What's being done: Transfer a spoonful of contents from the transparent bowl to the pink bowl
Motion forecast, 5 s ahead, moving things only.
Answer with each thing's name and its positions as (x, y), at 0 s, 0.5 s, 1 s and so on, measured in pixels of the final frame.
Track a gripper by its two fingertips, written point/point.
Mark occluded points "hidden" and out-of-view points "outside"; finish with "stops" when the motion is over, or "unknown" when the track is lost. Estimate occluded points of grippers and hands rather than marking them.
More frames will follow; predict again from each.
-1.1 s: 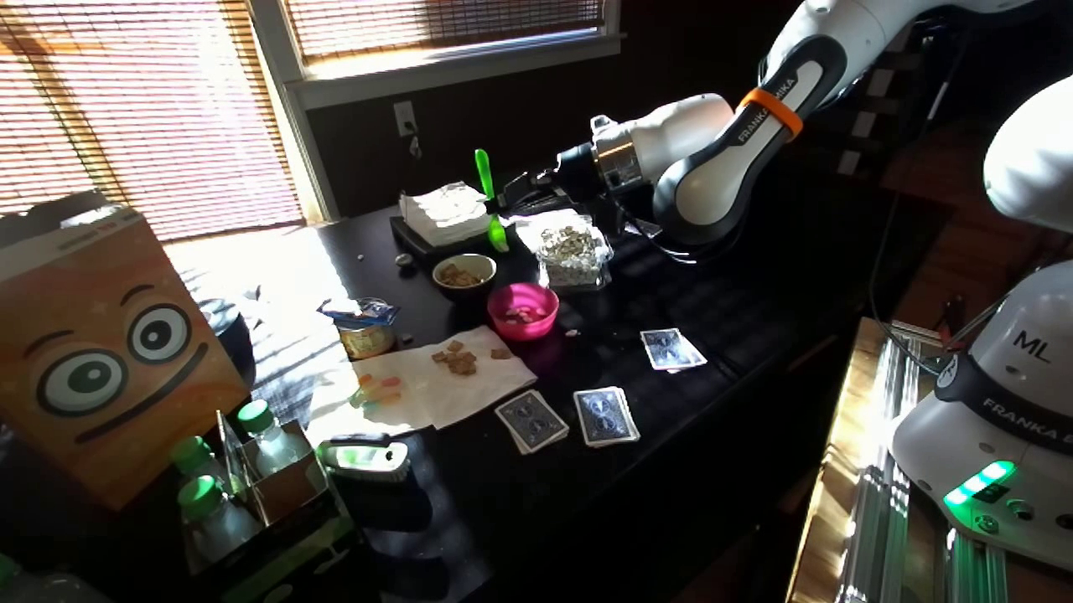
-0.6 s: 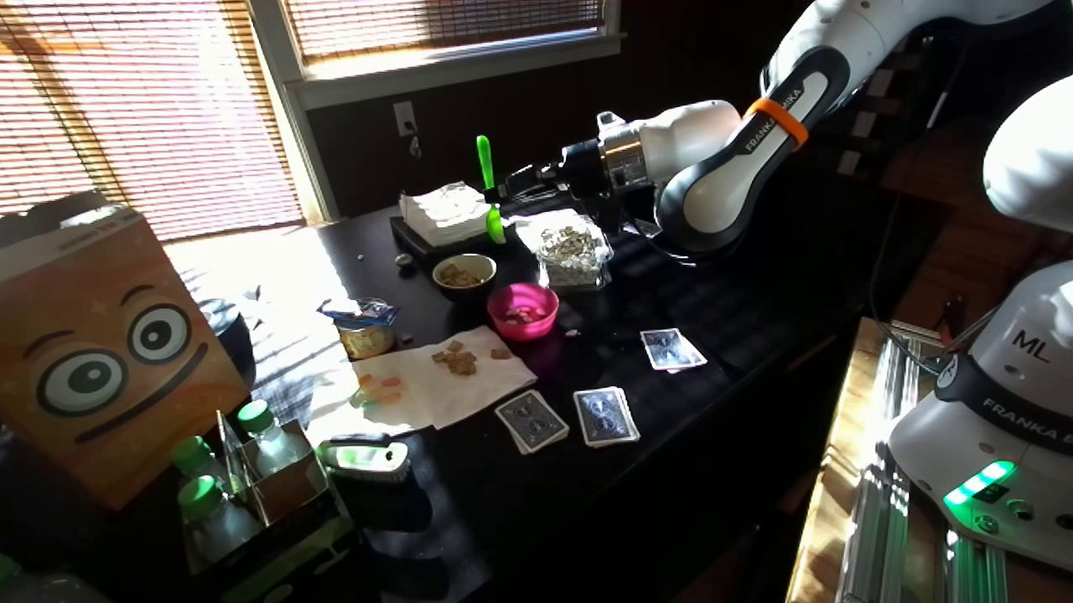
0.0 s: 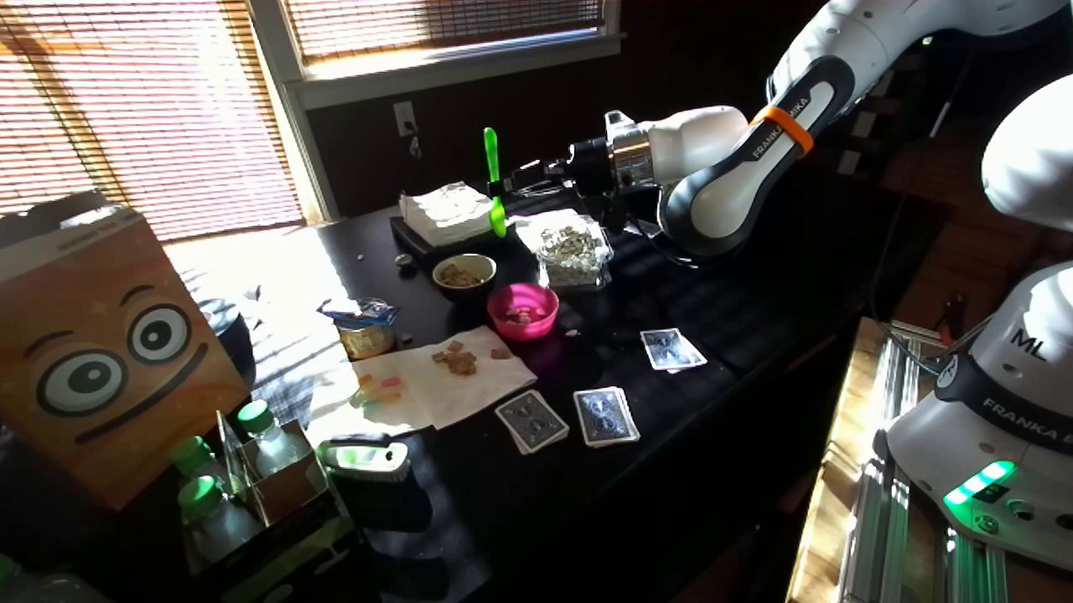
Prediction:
green plastic spoon: (495, 183) (498, 186) (502, 190) (519, 197) (549, 216) (578, 231) (606, 243) (626, 253) (644, 261) (649, 275) (639, 291)
gripper: (492, 192)/(489, 191) (491, 186)/(488, 185) (491, 196)/(487, 194) (519, 205)/(514, 203) (549, 224)/(543, 223) (582, 238)/(576, 237) (611, 250)/(604, 250) (627, 257)/(620, 256) (647, 270)/(640, 268) (647, 280)/(640, 278) (635, 297)/(628, 295)

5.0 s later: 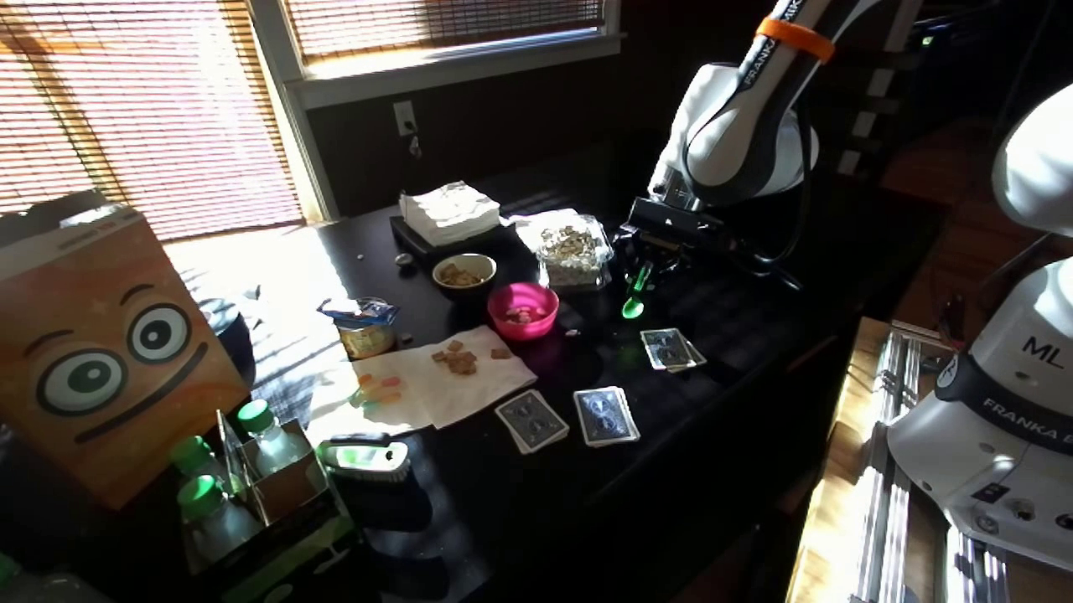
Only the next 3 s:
green plastic spoon: (639, 291) (629, 301) (619, 308) stops
gripper: (635, 297)/(628, 295) (628, 305)/(621, 302) (622, 311)/(602, 304) (625, 297)/(581, 284) (632, 287)/(585, 287) (644, 274)/(597, 280) (649, 270)/(602, 280)

